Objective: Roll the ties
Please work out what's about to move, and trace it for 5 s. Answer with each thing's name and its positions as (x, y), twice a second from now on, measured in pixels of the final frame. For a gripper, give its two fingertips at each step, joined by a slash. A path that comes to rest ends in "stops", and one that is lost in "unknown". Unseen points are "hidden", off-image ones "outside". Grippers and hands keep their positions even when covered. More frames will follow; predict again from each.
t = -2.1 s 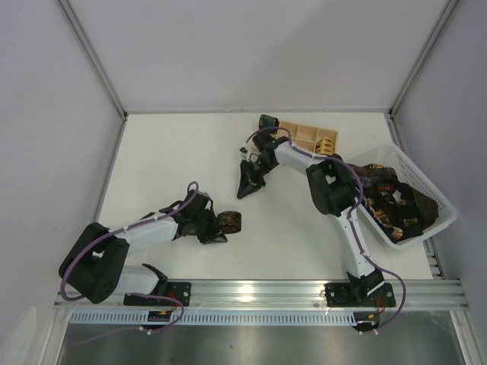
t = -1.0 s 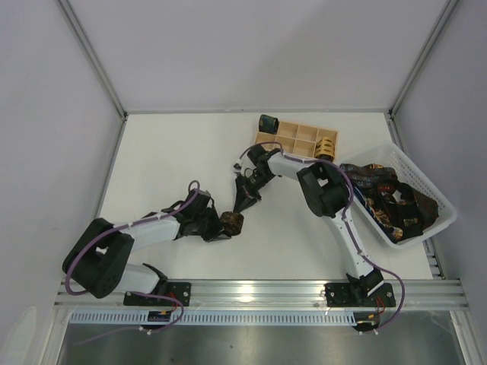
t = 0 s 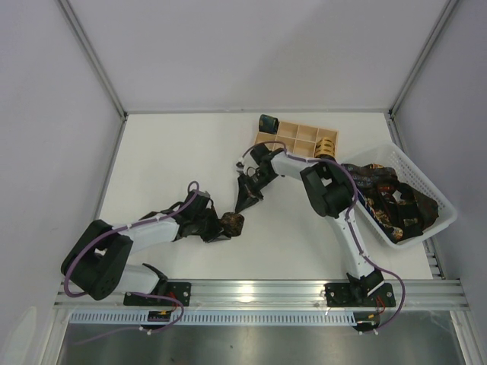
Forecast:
robot's left gripper: (229, 236)/(229, 236) (229, 237)/(229, 237) (226, 239)/(226, 239) (214, 212)/(215, 212) (216, 206)/(216, 206) (219, 238)/(219, 238) (218, 239)/(218, 239) (222, 236)/(222, 236) (219, 239)/(219, 239) (210, 222)/(212, 221) (232, 179)/(232, 179)
robot's right gripper: (236, 212)/(237, 212) (228, 222)/(228, 222) (237, 208)/(237, 208) (245, 192)/(246, 193) (233, 185)/(236, 185) (236, 199)/(236, 199) (230, 203)/(230, 203) (228, 222)/(228, 222) (232, 203)/(232, 203) (251, 204)/(251, 204) (257, 229)/(257, 229)

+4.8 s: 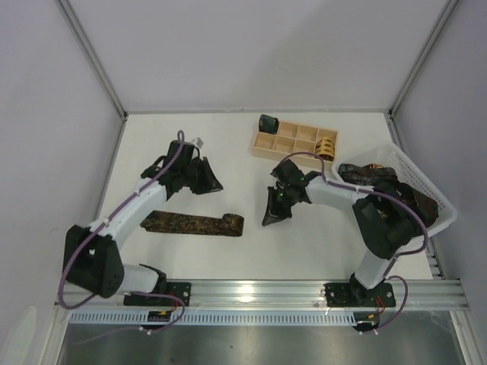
dark brown patterned tie: (193, 224) (193, 224) (193, 224) (193, 224) (193, 224) (193, 224) (193, 224) (193, 224) (193, 224) (195, 232) (198, 241)
robot's left gripper: (220, 189)/(222, 188) (236, 183)/(237, 183) (235, 194)/(235, 194) (234, 203)/(235, 203) (234, 204)/(234, 204) (234, 205)/(234, 205) (236, 206)/(236, 206) (238, 213)/(238, 213) (233, 216)/(233, 216) stops
robot's right gripper: (263, 223)/(263, 223) (242, 230)/(242, 230) (241, 251)/(241, 251) (235, 250)/(235, 250) (237, 244)/(237, 244) (239, 237)/(239, 237) (243, 238)/(243, 238) (241, 241)/(241, 241) (239, 236)/(239, 236) (243, 227)/(243, 227) (244, 220)/(244, 220)

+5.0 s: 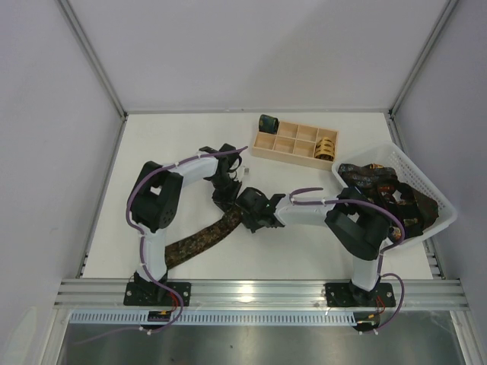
dark brown patterned tie: (198, 242) (204, 244) (204, 244) (204, 244) (204, 244) (203, 244) (203, 244) (203, 244) (201, 241) (201, 225) (203, 216)
robot's left gripper: (231, 215)/(232, 216) (217, 200)/(225, 201) (230, 210)/(231, 210) (246, 213)/(246, 212) (242, 215)/(242, 215) (239, 220)/(239, 219) (229, 215)/(229, 215) (208, 243)/(208, 243) (207, 250)/(207, 250) (201, 229)/(201, 229) (204, 216)/(204, 216)
robot's right gripper: (244, 220)/(244, 220) (272, 222)/(272, 222) (264, 192)/(267, 192) (250, 196)/(253, 198) (247, 197)/(253, 201) (245, 208)/(252, 212) (242, 197)/(249, 201) (238, 189)/(245, 192) (217, 203)/(220, 202) (234, 206)/(235, 207) (243, 196)/(245, 197)

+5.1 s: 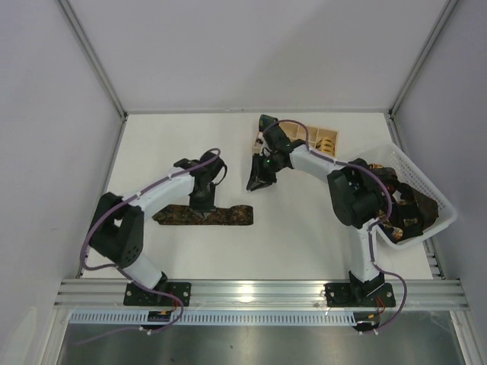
dark brown patterned tie: (204, 215) (204, 215) (203, 215) (203, 215) (202, 215) (202, 215) (202, 215) (210, 220) (224, 226) (233, 228) (234, 228)
robot's left gripper: (205, 216)/(205, 216) (240, 209)/(240, 209) (238, 209)/(238, 209) (235, 214)/(235, 214) (232, 213)/(232, 213) (232, 213)/(232, 213) (231, 213)/(231, 213) (238, 216)/(238, 216) (257, 227)/(257, 227) (262, 230)/(262, 230) (260, 235)/(260, 235)
robot's right gripper: (248, 188)/(252, 189) (259, 201)/(269, 207) (247, 205)/(257, 211) (243, 211)/(252, 217) (239, 214)/(247, 218) (240, 214)/(244, 217) (239, 214)/(242, 216) (250, 220)/(254, 221) (264, 227)/(268, 227) (274, 230)/(279, 230) (264, 230)/(269, 231)

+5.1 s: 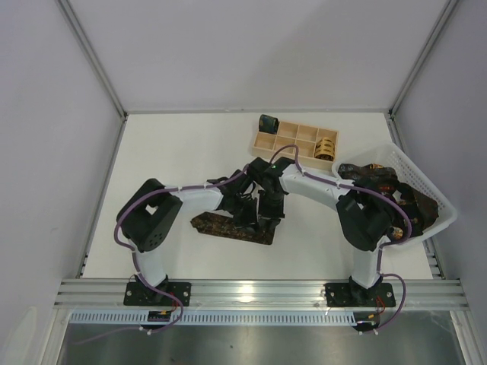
dark brown patterned tie: (234, 228) (233, 228) (229, 228) (227, 227) (220, 227) (218, 226) stops
robot's left gripper: (259, 235)/(259, 235) (248, 229)/(248, 229) (237, 233)/(237, 233) (235, 233)/(235, 233) (227, 228)/(227, 228) (219, 229)/(219, 229) (214, 226)/(215, 226) (221, 226)/(221, 226) (227, 226)/(227, 226) (228, 223)/(228, 223) (228, 217)/(228, 217)
robot's right gripper: (263, 230)/(268, 230) (261, 231)/(266, 231) (255, 229)/(260, 229) (248, 227)/(259, 228) (241, 226)/(256, 227) (235, 224)/(251, 225) (223, 223)/(238, 224) (228, 222)/(236, 224) (230, 221)/(230, 221) (236, 218)/(236, 218) (242, 216)/(242, 216)

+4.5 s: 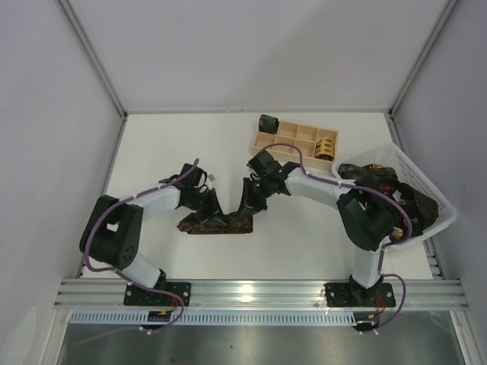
dark brown patterned tie: (217, 223) (217, 223) (217, 223) (216, 223) (215, 223) (215, 224) (225, 232) (225, 237) (219, 238) (216, 235) (214, 235)
robot's left gripper: (228, 223)/(228, 223) (229, 214)/(229, 214) (238, 216)/(238, 216) (235, 216)/(235, 216) (232, 218)/(232, 218) (234, 219)/(234, 219) (250, 228)/(250, 228) (240, 232)/(241, 232) (230, 233)/(230, 233) (226, 237)/(227, 237) (225, 240)/(225, 240)
robot's right gripper: (238, 216)/(238, 216) (242, 216)/(242, 216) (254, 206)/(267, 211) (246, 217)/(257, 221) (240, 219)/(248, 223) (242, 220)/(246, 222) (256, 227)/(260, 228) (249, 233)/(253, 232) (243, 231)/(247, 230) (239, 229)/(243, 228) (229, 229)/(237, 227)

